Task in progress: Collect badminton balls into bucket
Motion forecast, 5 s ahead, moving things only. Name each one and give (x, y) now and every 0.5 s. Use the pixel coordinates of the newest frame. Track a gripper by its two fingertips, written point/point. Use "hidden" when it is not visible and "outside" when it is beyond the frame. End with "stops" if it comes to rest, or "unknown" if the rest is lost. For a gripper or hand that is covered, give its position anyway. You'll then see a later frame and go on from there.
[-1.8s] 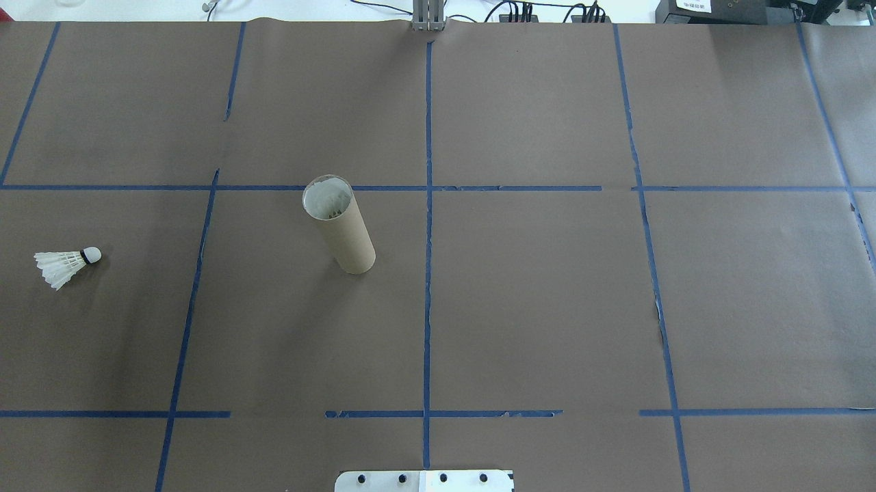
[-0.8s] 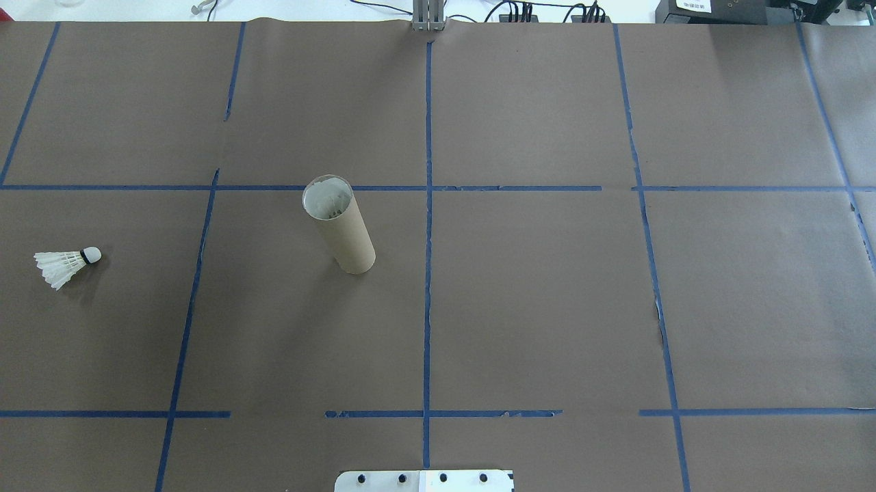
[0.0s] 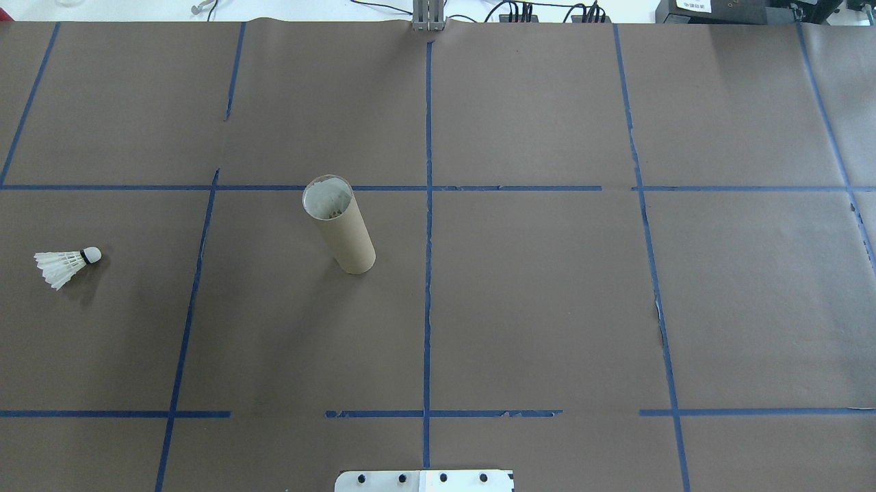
white badminton shuttlecock: (66, 267) (66, 267) (66, 267) (66, 267) (66, 267) (66, 266) (71, 265) (82, 277) (120, 239) (161, 200) (216, 155)
black robot gripper: outside outside (13, 219)/(0, 244) (40, 234)/(16, 257) (64, 248)/(33, 268) (79, 253)/(53, 267) (76, 261)/(69, 263) (85, 270)/(78, 273) (124, 228)/(116, 232) (165, 187)/(157, 193) (221, 140)/(212, 147)

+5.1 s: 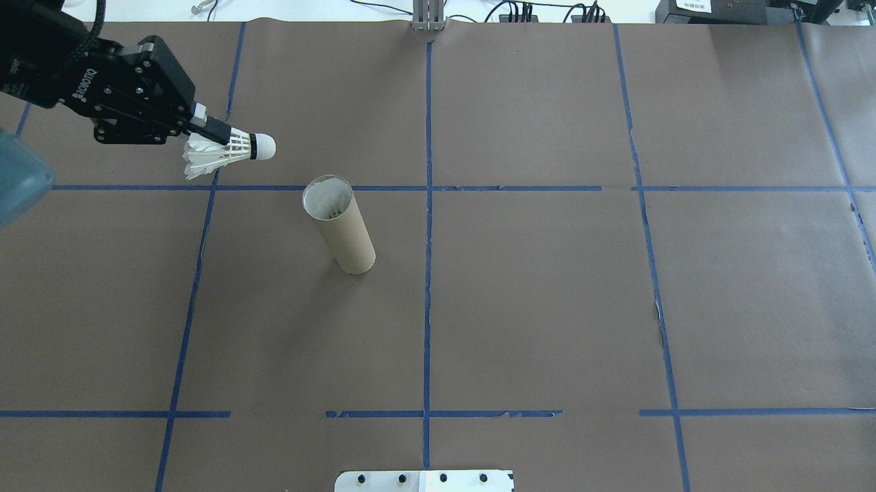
white badminton shuttlecock: (223, 149) (256, 121) (282, 120) (297, 124) (303, 135) (298, 153) (298, 160) hidden hidden hidden hidden
black robot gripper: (229, 134)/(219, 141) (263, 108)/(254, 115) (291, 111)/(283, 116) (314, 117)/(305, 120) (327, 131)/(317, 132) (326, 153)/(315, 151) (339, 167)/(328, 166) (351, 178)/(341, 178) (336, 185)/(326, 185) (332, 188)/(322, 188) (335, 194)/(323, 195)

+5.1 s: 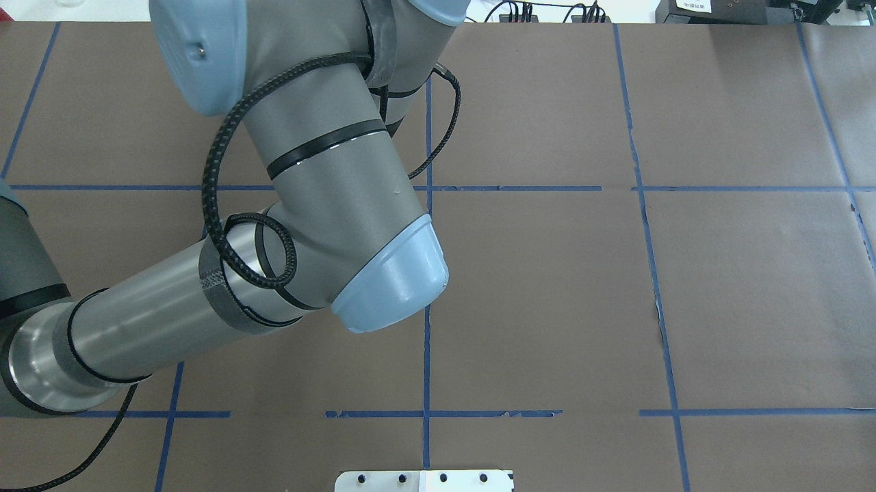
black robot gripper: (335, 195)/(323, 197) (341, 199)/(318, 199) (308, 169)/(290, 165) (200, 124)/(206, 114) (86, 122)/(93, 113) outside outside outside outside outside outside

